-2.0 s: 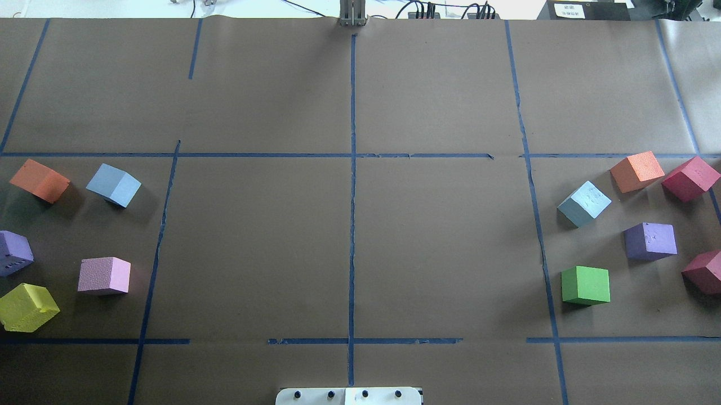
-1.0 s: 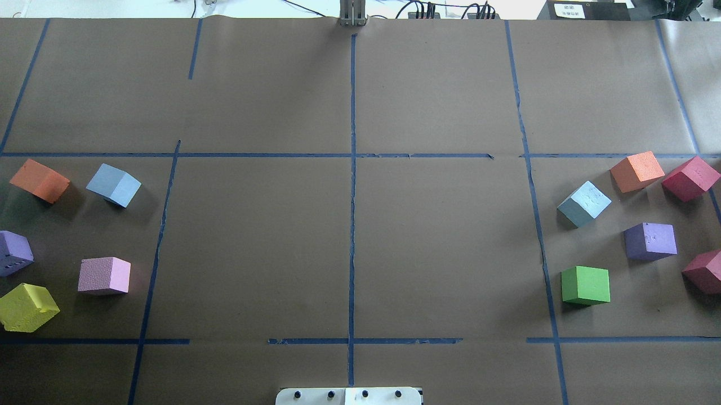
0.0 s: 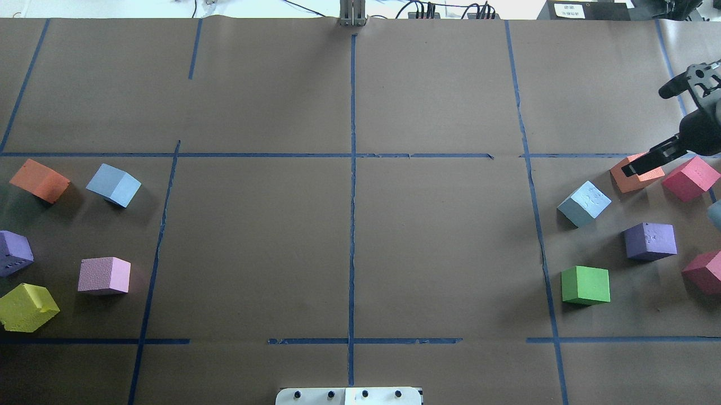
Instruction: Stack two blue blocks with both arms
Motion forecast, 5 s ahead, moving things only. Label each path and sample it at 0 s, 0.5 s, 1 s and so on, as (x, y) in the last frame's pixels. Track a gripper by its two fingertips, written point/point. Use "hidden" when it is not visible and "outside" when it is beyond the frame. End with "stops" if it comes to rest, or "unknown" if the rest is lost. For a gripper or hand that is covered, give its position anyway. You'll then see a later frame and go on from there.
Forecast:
light blue block: (585, 204) (585, 204) (585, 204) (584, 204) (553, 196) (471, 182) (391, 188) (358, 198) (354, 204) stops
robot's left gripper: outside outside outside outside outside outside outside outside outside outside (27, 134)/(56, 154)
robot's right gripper: (627, 172)/(658, 154) (582, 205)/(611, 181) (575, 217)/(602, 192) (576, 219)/(602, 194) (562, 212)/(578, 197) (448, 193)/(471, 187) (361, 196)/(385, 199) (346, 205)/(369, 208) (344, 212)/(369, 213) (336, 197)/(378, 199) (401, 165)/(447, 168)

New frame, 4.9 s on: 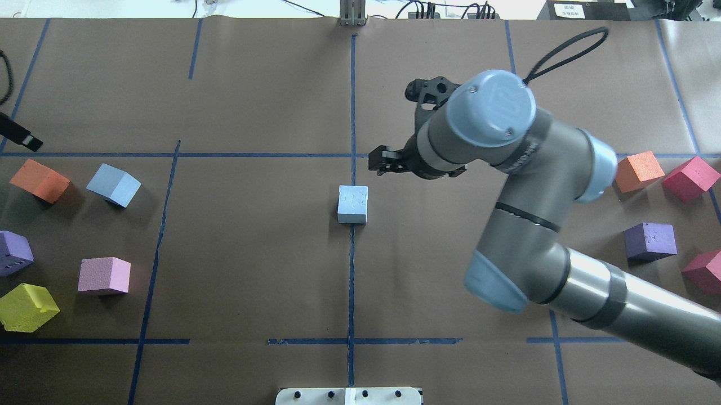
light blue block: (114, 185) (114, 185) (114, 185) (114, 185) (114, 185) (127, 179) (215, 150) (291, 171) (339, 187) (348, 193) (350, 193)
robot's left gripper: (5, 129)/(35, 147) (62, 153)/(92, 172) (81, 167)/(112, 182) (88, 175)/(121, 189) (97, 184)/(127, 196) (118, 177)/(139, 186) (215, 148)/(238, 152) (305, 171)/(330, 174) (331, 192)/(356, 195) (336, 195)/(361, 198) (339, 194)/(364, 197)
robot's right gripper: (381, 171)/(426, 175) (448, 158)/(493, 161) (454, 161)/(499, 163) (453, 165)/(498, 166) (453, 167)/(497, 169) (453, 168)/(497, 169) (464, 161)/(509, 161) (476, 156)/(521, 155) stops

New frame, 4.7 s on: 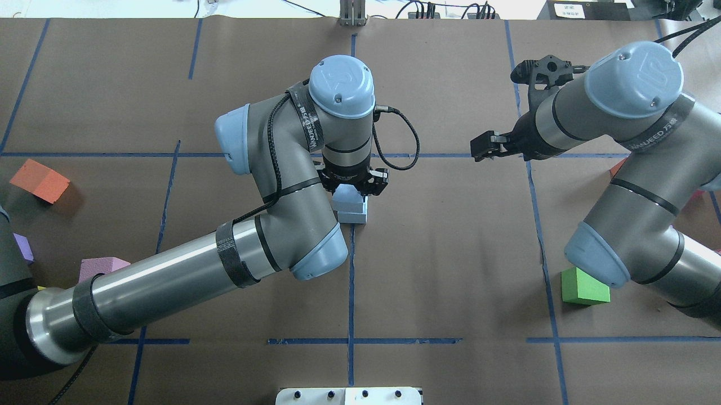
robot's left gripper: (338, 194)/(363, 197) (340, 194)/(364, 197) (335, 193)/(367, 197) (308, 166)/(355, 170) (165, 139)/(212, 148) outside/(18, 95) outside outside outside outside outside
robot's right gripper: (478, 157)/(522, 156) (479, 157)/(523, 157) (479, 158)/(523, 157) (488, 154)/(533, 153) (571, 132)/(614, 129) (690, 109)/outside outside outside outside outside outside

